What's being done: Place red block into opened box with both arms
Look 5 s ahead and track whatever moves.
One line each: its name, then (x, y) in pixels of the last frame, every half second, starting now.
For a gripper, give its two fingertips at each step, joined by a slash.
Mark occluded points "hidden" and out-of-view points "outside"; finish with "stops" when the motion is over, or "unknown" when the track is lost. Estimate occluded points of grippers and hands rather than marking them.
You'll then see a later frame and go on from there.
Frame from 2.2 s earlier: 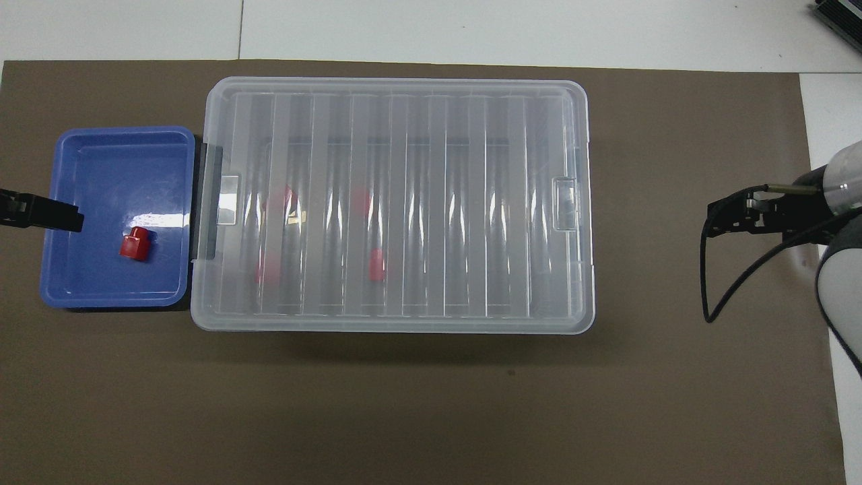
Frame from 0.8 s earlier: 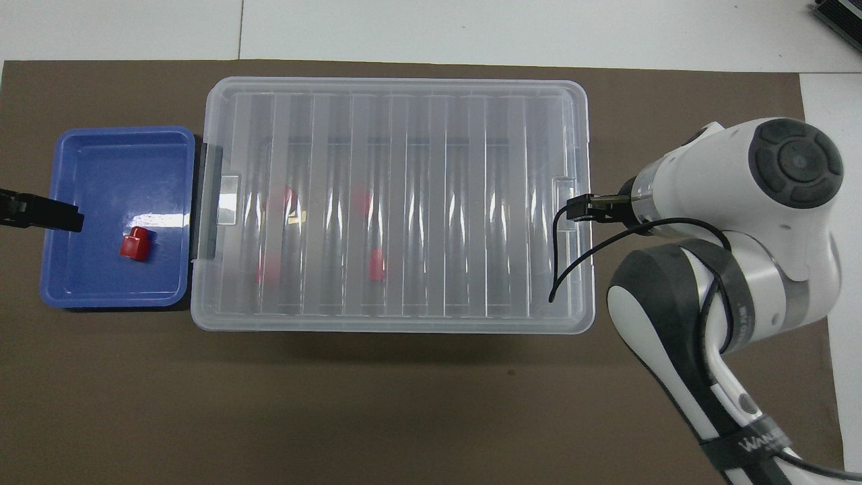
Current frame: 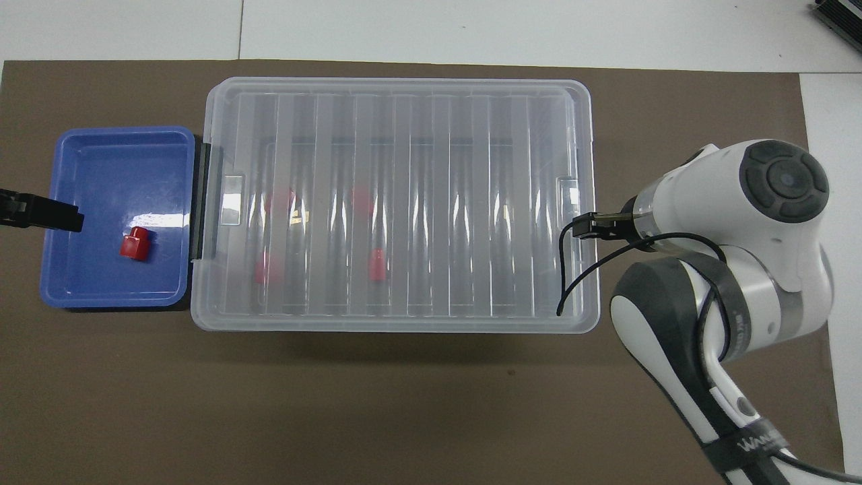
clear plastic lid: (399, 203) (443, 203) (505, 205) (533, 205) (538, 205) (544, 205) stops
red block: (135, 244) (135, 244) (135, 244) (135, 244) (135, 244) (135, 244) (135, 244) (135, 244) (133, 245) (125, 243) (129, 211)
robot's left gripper: (73, 221)/outside (73, 221)/outside (73, 221)/outside (73, 221)/outside (67, 235)/outside (102, 197)/(40, 197) (123, 230)/(72, 232) (154, 241)/(107, 241) (149, 246)/(116, 244) (134, 247)/(116, 247) (105, 207)/(85, 216)
robot's right gripper: (640, 234)/(586, 232) (683, 229)/(629, 232) (743, 223)/(692, 236) (767, 223)/(717, 240) (774, 224)/(722, 240) (780, 223)/(728, 239) (788, 213)/(727, 222) (767, 210)/(697, 206) (781, 219)/(707, 209) (794, 223)/(720, 211) (793, 225)/(720, 211)

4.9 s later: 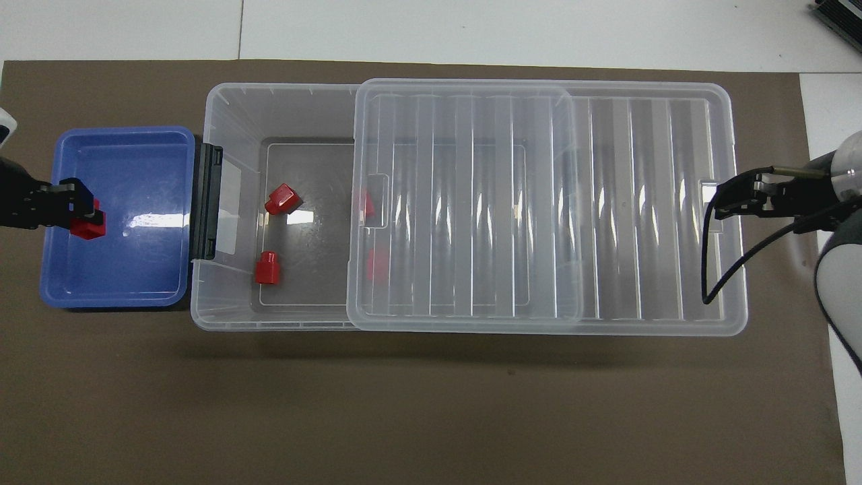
clear plastic lid: (545, 205) (545, 205) (545, 205) (545, 205) (545, 205) (545, 205) (545, 205) (545, 205) (544, 205) (499, 205) (452, 205)
red block: (88, 221) (238, 186) (289, 215) (309, 225) stops
robot's left gripper: (96, 216)/(76, 222) (241, 173)/(225, 190) (297, 202)/(281, 214) (322, 219)/(307, 227) (321, 225)/(305, 232) (328, 218)/(289, 236) (290, 202)/(240, 222) (116, 202)/(45, 209) (52, 229)/outside (44, 264)/outside (59, 256)/outside
robot's right gripper: (796, 224)/(722, 211) (798, 226)/(727, 210) (798, 226)/(726, 212) (794, 223)/(723, 209) (775, 205)/(716, 192) (776, 192)/(768, 190) (780, 206)/(780, 206) (765, 205)/(764, 205) (742, 205)/(741, 205) (695, 207)/(694, 207) (650, 212)/(649, 212)

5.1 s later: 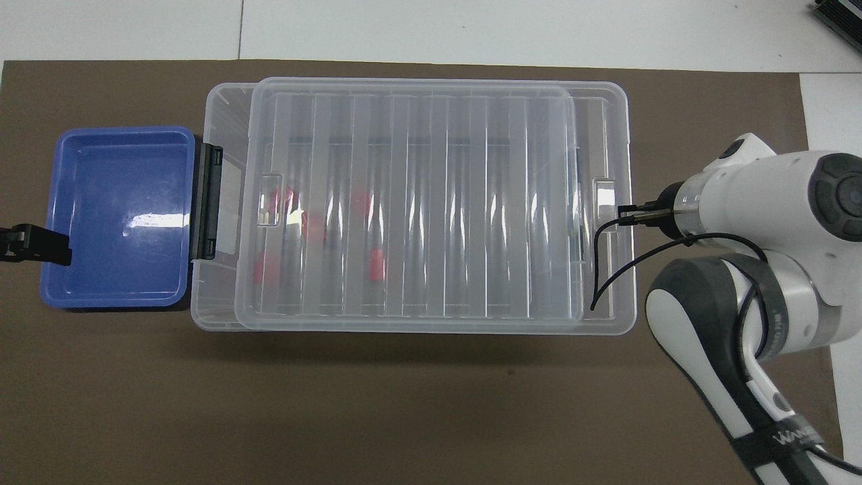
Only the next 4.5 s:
clear plastic lid: (438, 205) (413, 203) (402, 203) stops
robot's left gripper: (62, 256)/outside (87, 252)/(11, 252) (141, 255)/(67, 246) (112, 249)/(37, 246) (113, 247)/(39, 243) (113, 247)/(39, 243) (113, 247)/(39, 243) (118, 244)/(45, 241) (131, 239)/(62, 237) (129, 239)/(60, 238)
robot's right gripper: (634, 215)/(634, 215) (611, 221)/(611, 221) (601, 223)/(601, 223) (622, 230)/(621, 230) (710, 241)/(682, 236) (774, 218)/(707, 206) (801, 213)/(728, 201) (789, 215)/(717, 204) (782, 219)/(711, 210) (777, 221)/(707, 212)

